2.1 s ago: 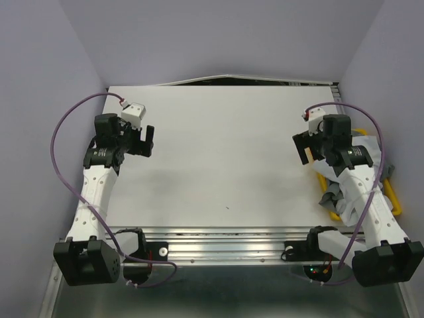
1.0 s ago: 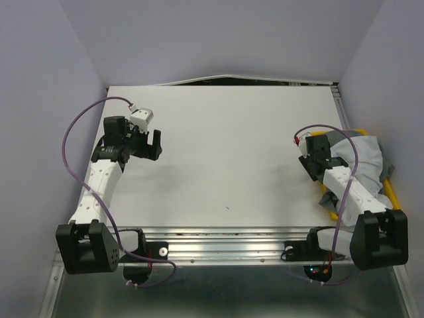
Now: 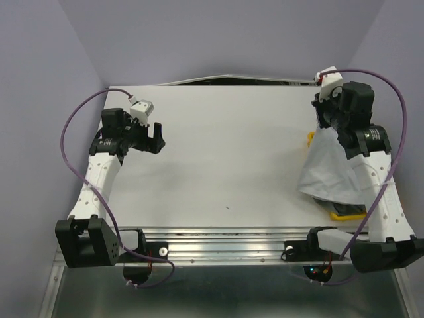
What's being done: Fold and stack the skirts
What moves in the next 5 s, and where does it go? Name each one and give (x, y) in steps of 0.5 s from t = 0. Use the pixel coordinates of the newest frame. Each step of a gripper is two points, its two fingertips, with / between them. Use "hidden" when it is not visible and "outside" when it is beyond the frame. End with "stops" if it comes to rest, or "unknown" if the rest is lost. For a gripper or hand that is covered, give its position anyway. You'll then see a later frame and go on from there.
white skirt: (335, 170) (297, 172) (260, 184) (259, 182) (257, 173) (234, 177) (221, 181) (221, 181) (221, 181) (222, 176) (224, 164)
robot's left gripper: (146, 137)/(165, 143) (149, 134)/(168, 139) (148, 140)/(165, 144) (189, 147)/(196, 152) (208, 158)/(210, 160) (177, 145)/(181, 148) (181, 130)/(188, 139) (183, 136)/(186, 145) (187, 140)/(190, 148) (191, 145)/(192, 149) (190, 135)/(190, 135)
robot's right gripper: (318, 108)/(318, 108) (246, 148)/(246, 148) (205, 160)/(214, 154) (275, 150)/(284, 147) (274, 157)/(278, 155) (224, 156)/(231, 150) (261, 134)/(269, 127) (257, 152)/(261, 146) (258, 155)/(262, 149) (263, 150)/(264, 149) (266, 134)/(266, 134)

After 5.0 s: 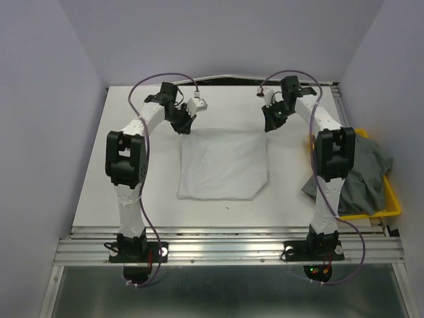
white skirt: (224, 164) (223, 108) (226, 133) (225, 136) (223, 160) (224, 174) (214, 159) (212, 156) (209, 162) (213, 174) (217, 174)
robot's left gripper: (190, 132)/(190, 132) (174, 83)/(174, 83) (177, 106)/(177, 106) (177, 123)/(177, 123) (170, 136)/(170, 136) (182, 151)/(182, 151) (176, 123)/(181, 126) (172, 117)/(180, 123) (173, 149)/(179, 153) (175, 173)/(179, 178) (185, 118)/(188, 122)
robot's right gripper: (266, 130)/(266, 130) (288, 78)/(288, 78) (288, 96)/(288, 96) (287, 110)/(287, 110) (293, 121)/(293, 121) (269, 144)/(269, 144) (260, 126)/(270, 122) (255, 122)/(264, 118) (238, 166)/(242, 161) (244, 182)/(249, 174) (252, 136)/(258, 131)

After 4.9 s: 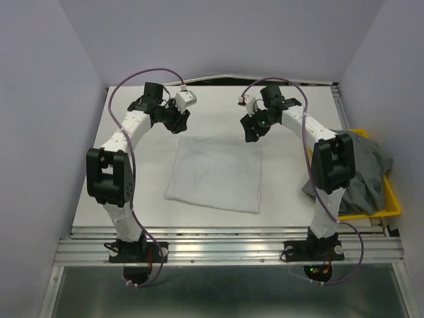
white skirt: (217, 174) (217, 174) (217, 174) (217, 174) (217, 173) (217, 169) (218, 165) (219, 164) (217, 173) (217, 176) (217, 177)
robot's left gripper: (182, 123)/(187, 129) (189, 130)/(191, 134) (184, 128)/(186, 131) (183, 131)/(185, 134) (185, 134)/(187, 135) (186, 136)/(186, 136) (184, 130)/(184, 130) (180, 132)/(180, 132) (175, 148)/(175, 148) (176, 173)/(176, 174) (176, 168)/(177, 177)
robot's right gripper: (246, 141)/(253, 134) (261, 142)/(267, 137) (258, 141)/(263, 139) (256, 144)/(260, 143) (256, 146)/(259, 145) (258, 145)/(258, 145) (259, 135)/(259, 135) (261, 130)/(261, 130) (261, 153)/(261, 153) (259, 178)/(260, 176) (259, 172)/(262, 166)

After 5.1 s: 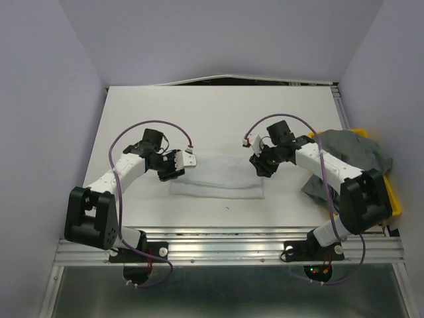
robot's left gripper: (176, 168)/(178, 177) (178, 169)/(178, 179) (179, 172)/(179, 181) (178, 176)/(178, 183) (178, 179)/(178, 179) (176, 174)/(176, 174) (176, 184)/(176, 184) (175, 193)/(175, 194) (175, 183)/(175, 191) (179, 178)/(181, 182) (187, 169)/(188, 171)
robot's right gripper: (257, 175)/(260, 168) (257, 185)/(259, 178) (258, 182)/(258, 181) (258, 181)/(258, 181) (258, 181)/(258, 181) (261, 178)/(261, 178) (261, 183)/(261, 183) (260, 195)/(261, 193) (258, 195)/(263, 179) (246, 177)/(250, 166) (249, 190)/(253, 183)

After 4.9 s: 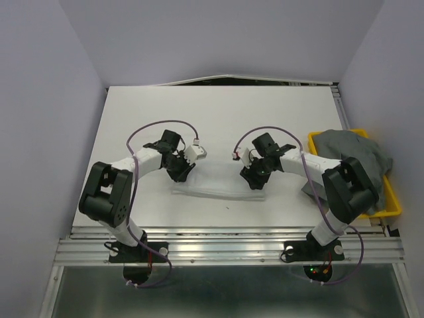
white skirt: (219, 180) (218, 178) (217, 177) (217, 175) (214, 179) (215, 179) (215, 180) (217, 188) (220, 195) stops
robot's left gripper: (184, 178)/(186, 180) (195, 138)/(198, 141) (186, 133)/(190, 139) (208, 182)/(209, 191) (219, 210)/(220, 221) (229, 213)/(230, 222) (231, 214)/(231, 214) (227, 224)/(227, 224) (228, 233)/(228, 233) (230, 224)/(230, 224) (229, 193)/(229, 193)
robot's right gripper: (250, 188)/(254, 180) (231, 205)/(236, 197) (235, 180)/(239, 175) (225, 207)/(228, 205) (212, 170)/(215, 170) (216, 174)/(219, 174) (218, 178)/(220, 177) (218, 180)/(224, 176) (216, 158)/(223, 151) (217, 161)/(220, 155) (222, 172)/(224, 169)

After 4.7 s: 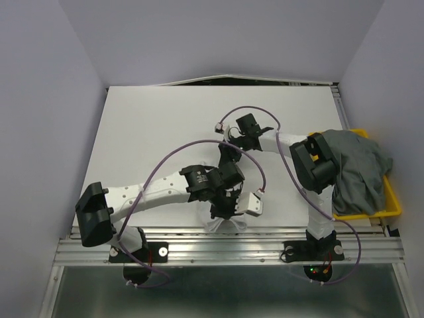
white skirt: (221, 195) (219, 192) (218, 189) (219, 187) (219, 187) (219, 187) (212, 179) (183, 165) (133, 163) (113, 162) (113, 162)
robot's left gripper: (229, 218)/(229, 218) (225, 187)/(225, 187) (223, 165)/(223, 165) (222, 165)/(222, 166) (213, 142)/(216, 150) (210, 175)/(218, 179) (215, 173)/(228, 179) (176, 154)/(189, 159) (124, 156)/(136, 165) (112, 153)/(121, 163) (94, 111)/(107, 125)
robot's right gripper: (220, 167)/(223, 162) (222, 173)/(224, 170) (223, 175)/(224, 172) (222, 170)/(226, 163) (233, 147)/(242, 141) (243, 151)/(252, 147) (261, 148)/(276, 146) (265, 145)/(281, 143) (265, 146)/(281, 143) (266, 142)/(281, 139) (265, 133)/(280, 131)

